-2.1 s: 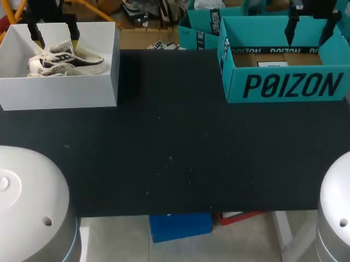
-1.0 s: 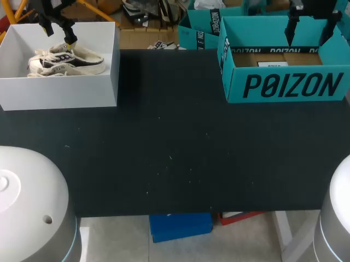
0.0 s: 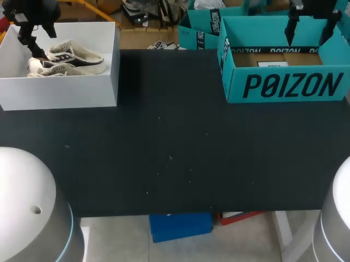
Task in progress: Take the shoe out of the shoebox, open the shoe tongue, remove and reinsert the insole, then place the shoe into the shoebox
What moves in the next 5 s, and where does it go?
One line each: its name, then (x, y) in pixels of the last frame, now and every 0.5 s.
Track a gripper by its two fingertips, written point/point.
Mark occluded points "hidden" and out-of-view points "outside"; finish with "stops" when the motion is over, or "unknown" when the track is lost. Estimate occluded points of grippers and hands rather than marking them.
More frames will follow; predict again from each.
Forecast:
black and white canvas sneaker: (63, 77) (63, 77) (63, 77) (63, 77) (63, 77) (63, 75) (62, 68) (66, 54) (88, 60) (125, 100) (141, 127)
white insole with blue underside: hidden hidden hidden hidden hidden hidden hidden hidden hidden (133, 111) (142, 130)
robot's left gripper: (55, 39)/(49, 60) (50, 40)/(47, 57) (58, 52)/(55, 62) (63, 65)/(61, 74) (66, 75)/(64, 81) (66, 79)/(66, 80) (64, 68)/(64, 69) (67, 49)/(66, 49) (90, 39)/(90, 40) (129, 88)/(129, 89) (146, 120)/(146, 121)

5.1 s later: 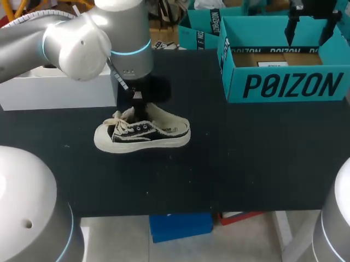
black and white canvas sneaker: (143, 132) (146, 136) (148, 140) stops
white insole with blue underside: (144, 135) (147, 139) (149, 143) (151, 145) stops
robot's left gripper: (147, 123)/(146, 124) (152, 132)/(152, 132) (156, 129)/(154, 136) (148, 104)/(146, 124) (112, 93)/(109, 114) (77, 99)/(70, 121) (72, 100)/(66, 123) stops
robot's right gripper: (290, 45)/(318, 44) (290, 45)/(318, 44) (290, 45)/(318, 44) (290, 45)/(318, 44) (290, 45)/(318, 44) (290, 45)/(318, 44) (290, 44)/(317, 44) (254, 48)/(278, 40) (258, 58)/(271, 41) (260, 64)/(264, 45) (221, 92)/(222, 69)

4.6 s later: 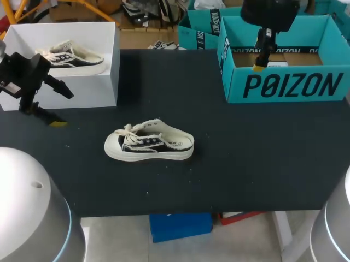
robot's left gripper: (72, 100)/(66, 123) (72, 100)/(66, 123) (72, 100)/(66, 123) (72, 100)/(66, 123) (72, 100)/(66, 123) (72, 100)/(66, 123) (72, 100)/(66, 123) (72, 100)/(66, 123) (72, 100)/(66, 123) (73, 101)/(68, 124) (85, 111)/(89, 133)
robot's right gripper: (255, 70)/(257, 51) (214, 101)/(215, 78) (197, 135)/(201, 111) (189, 150)/(193, 126) (182, 153)/(185, 131) (175, 157)/(178, 136) (173, 157)/(176, 135) (172, 158)/(175, 137) (173, 160)/(176, 140) stops

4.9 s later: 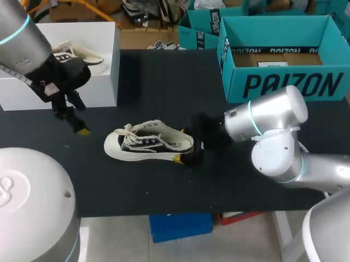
robot's left gripper: (83, 111)/(87, 132) (85, 111)/(89, 132) (94, 113)/(111, 129) (110, 118)/(138, 126) (128, 130)/(157, 131) (143, 126)/(170, 135) (138, 129)/(163, 140) (145, 134)/(153, 137) (148, 127)/(148, 127) (140, 122)/(141, 122) (127, 122)/(128, 122)

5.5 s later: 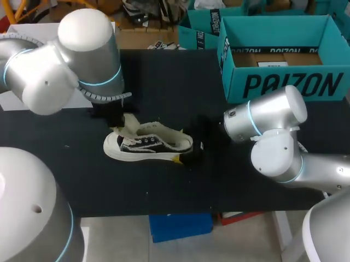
robot's left gripper: (117, 129)/(118, 129) (115, 130)/(118, 130) (118, 116)/(133, 119) (138, 119)/(138, 119) (141, 119)/(141, 119) (146, 118)/(146, 118) (151, 121)/(151, 121) (153, 131)/(153, 131) (154, 140)/(154, 140) (155, 147)/(155, 147) (156, 152)/(156, 152)

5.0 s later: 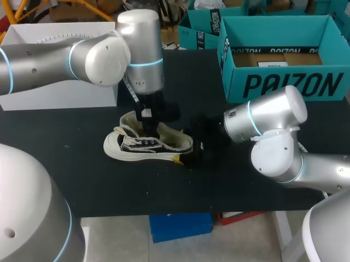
white insole with blue underside: (150, 146) (150, 146) (150, 146) (150, 146) (150, 146) (149, 145) (149, 143) (150, 141) (150, 139) stops
robot's left gripper: (156, 152)/(156, 152) (157, 155)/(157, 155) (157, 152)/(156, 156) (154, 153)/(154, 156) (147, 150)/(146, 156) (146, 143)/(145, 149) (144, 144)/(144, 145) (146, 146)/(146, 146) stops

